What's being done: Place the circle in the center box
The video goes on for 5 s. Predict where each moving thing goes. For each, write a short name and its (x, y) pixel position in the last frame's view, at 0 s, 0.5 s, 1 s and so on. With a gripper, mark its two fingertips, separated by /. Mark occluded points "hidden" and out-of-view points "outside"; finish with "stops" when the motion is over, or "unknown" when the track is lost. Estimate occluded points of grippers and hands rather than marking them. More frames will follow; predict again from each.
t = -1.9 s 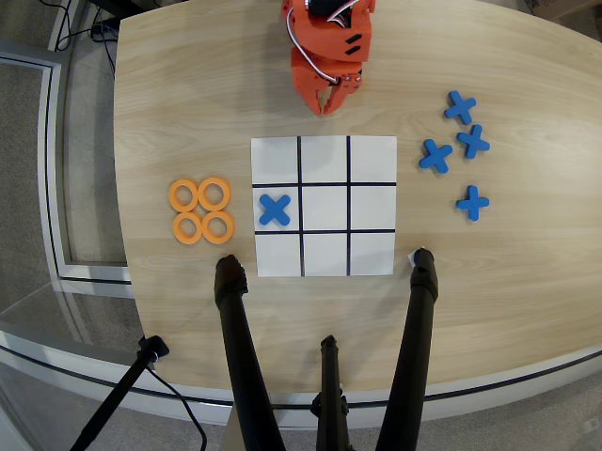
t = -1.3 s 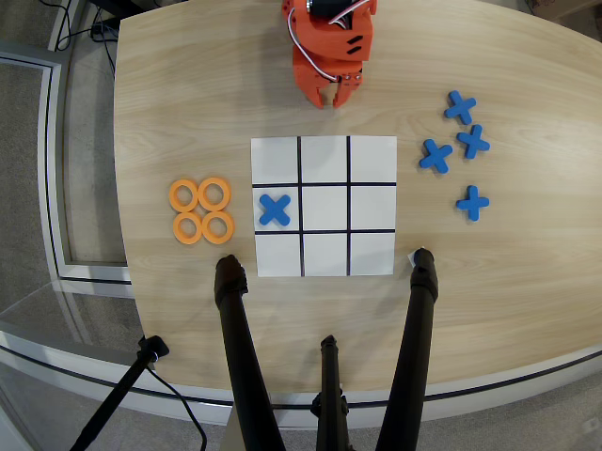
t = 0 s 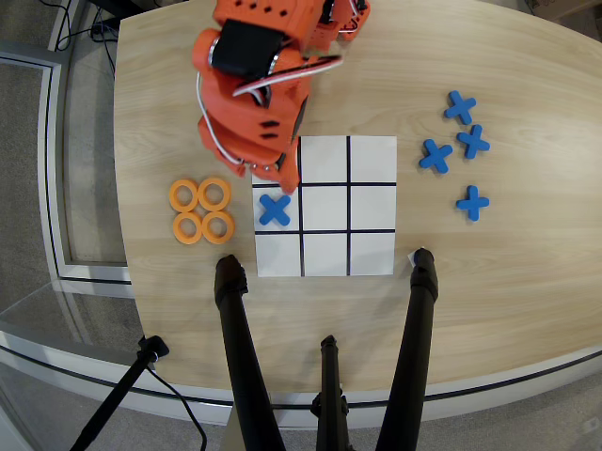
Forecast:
gripper: (247, 177)/(277, 190) (225, 203)/(252, 217) (215, 206)/(238, 220) (211, 199)/(233, 212) (211, 194)/(233, 208) (214, 192)/(236, 206) (219, 188)/(240, 201) (221, 182)/(242, 195) (223, 161)/(244, 174) (221, 147)/(242, 160) (213, 131)/(225, 140)

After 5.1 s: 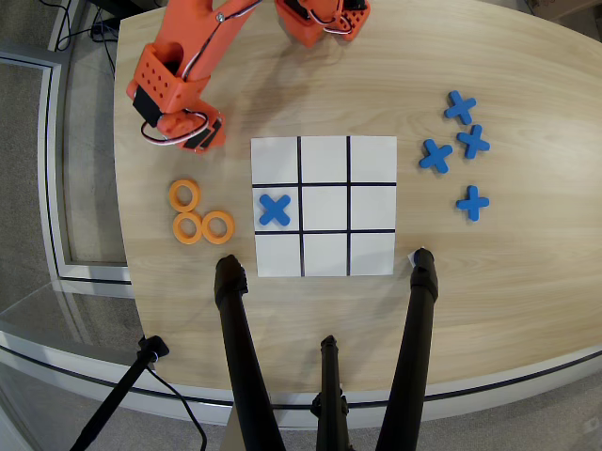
orange ring: hidden hidden hidden (288, 161) hidden (324, 201) (323, 204) stops
gripper: (212, 123)/(222, 131) (213, 114)/(215, 116) (211, 124)/(214, 126) (307, 162)/(311, 163) (338, 211)/(341, 212) (333, 203)/(336, 204) (340, 208)/(343, 209) (334, 211)/(337, 212) (334, 212)/(337, 213) (334, 211)/(345, 215) (320, 196)/(334, 200)

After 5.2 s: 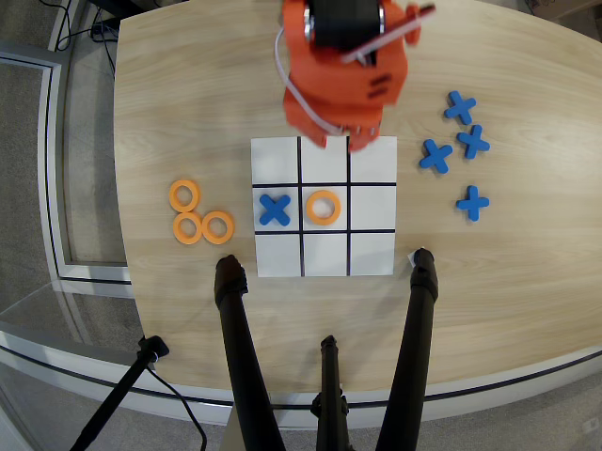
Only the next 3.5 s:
gripper: (326, 149)/(340, 152) (327, 100)/(340, 100) (313, 105)/(313, 105) (249, 66)/(249, 66) (241, 18)/(241, 18) (239, 24)/(239, 24) stops

